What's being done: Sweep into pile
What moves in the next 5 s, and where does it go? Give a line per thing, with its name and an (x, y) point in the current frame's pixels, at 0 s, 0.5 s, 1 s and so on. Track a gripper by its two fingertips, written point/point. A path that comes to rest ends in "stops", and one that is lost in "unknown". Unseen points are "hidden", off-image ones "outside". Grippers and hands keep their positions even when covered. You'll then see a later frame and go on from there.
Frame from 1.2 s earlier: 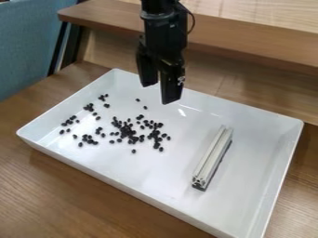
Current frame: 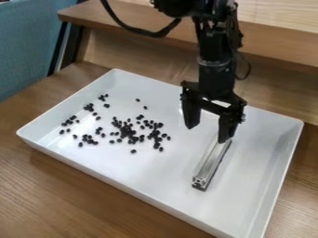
silver aluminum bar: (213, 158) (213, 158) (213, 158) (202, 156) (182, 151) (162, 146) (145, 139) (134, 131) (118, 124) (108, 120) (101, 118)
black beans: (120, 127) (120, 127) (120, 127) (119, 127) (118, 126) (116, 125) (113, 123) (107, 120) (100, 117) (95, 115) (93, 115)
black robot gripper: (192, 128)/(224, 142) (196, 143)/(229, 157) (202, 156)/(232, 170) (192, 157)/(215, 171) (171, 152)/(192, 164) (150, 147)/(168, 158) (134, 140)/(149, 150) (124, 131)/(138, 141) (110, 124)/(123, 134) (100, 120)/(112, 130) (92, 118)/(104, 128)

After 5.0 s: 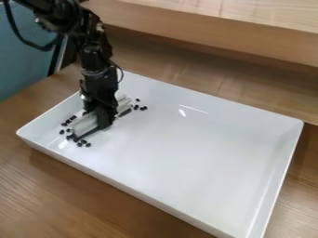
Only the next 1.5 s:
black robot gripper: (92, 118)/(104, 128) (95, 109)/(110, 119) (98, 99)/(115, 110) (100, 92)/(120, 103)

